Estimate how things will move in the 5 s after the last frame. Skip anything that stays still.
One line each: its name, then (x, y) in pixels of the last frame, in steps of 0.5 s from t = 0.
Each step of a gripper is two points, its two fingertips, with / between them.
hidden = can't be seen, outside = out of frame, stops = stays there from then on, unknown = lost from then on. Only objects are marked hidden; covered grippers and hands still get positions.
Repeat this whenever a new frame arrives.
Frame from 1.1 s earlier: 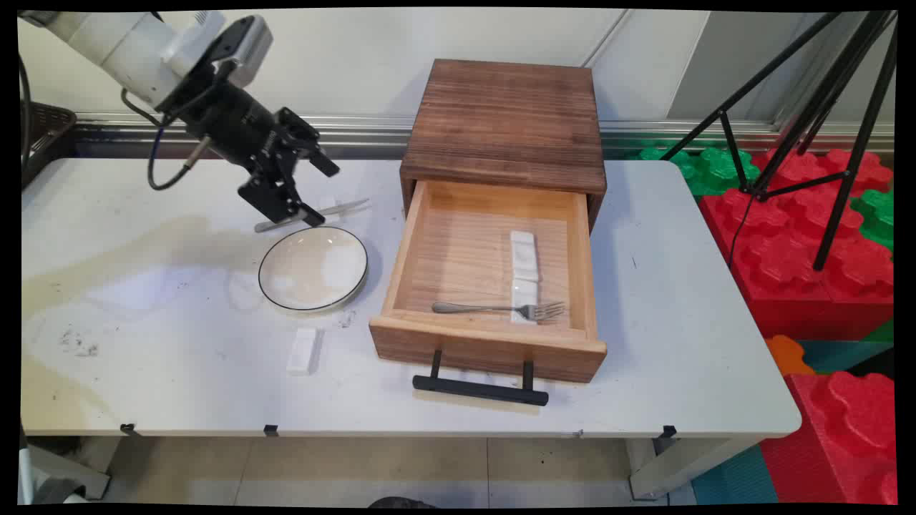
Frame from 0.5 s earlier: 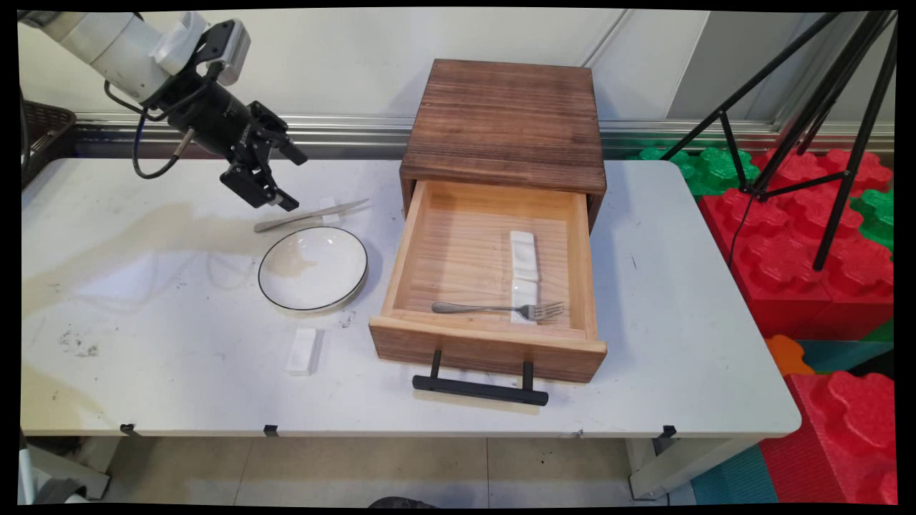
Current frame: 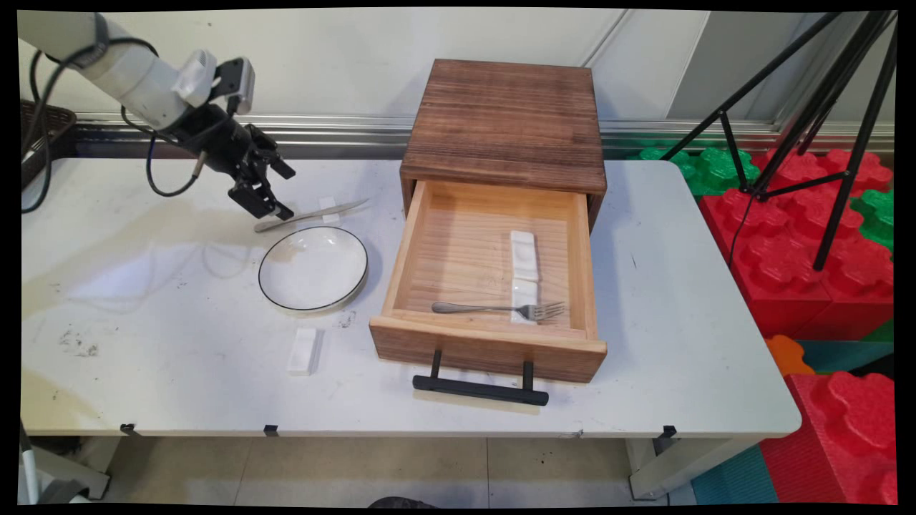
silver table knife: (312, 215) (312, 215) (312, 215) (312, 215) (312, 215) (312, 214) (310, 212) (305, 210) (299, 198) (292, 185) (297, 172)
black robot gripper: (289, 216)/(292, 175) (293, 223)/(291, 186) (301, 221)/(296, 187) (304, 219)/(298, 186) (307, 223)/(303, 191) (308, 224)/(306, 198) (310, 217)/(309, 209) (305, 217)/(304, 209) (298, 206)/(297, 198) (291, 194)/(291, 185) (294, 181)/(296, 172)

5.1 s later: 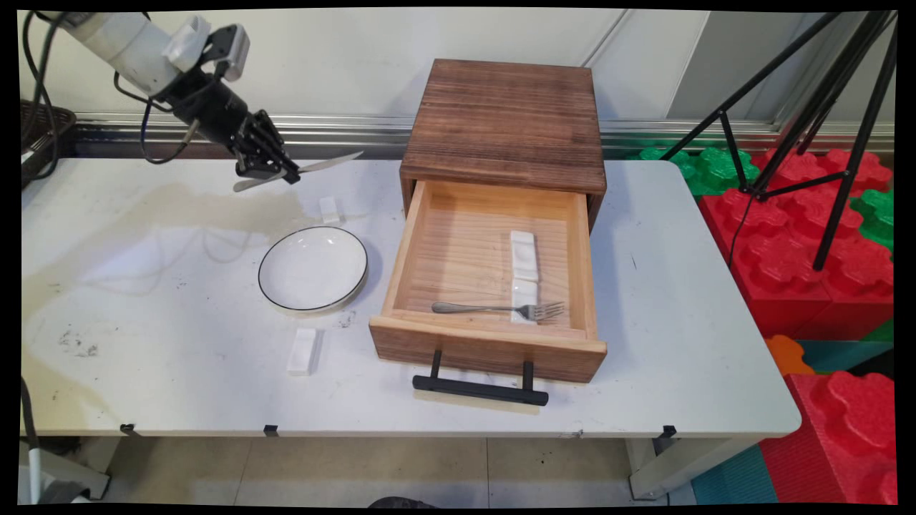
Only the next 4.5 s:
silver table knife: (298, 170) (322, 153) (366, 159) (411, 168) (457, 176) (482, 202) (497, 226) (500, 242) (499, 254) (498, 265)
black robot gripper: (295, 179)/(296, 170) (318, 163)/(319, 153) (361, 170)/(362, 160) (405, 179)/(406, 169) (449, 187)/(451, 177) (476, 213)/(476, 203) (490, 235)/(490, 225) (494, 249)/(494, 233) (495, 258)/(496, 233) (495, 267)/(497, 233)

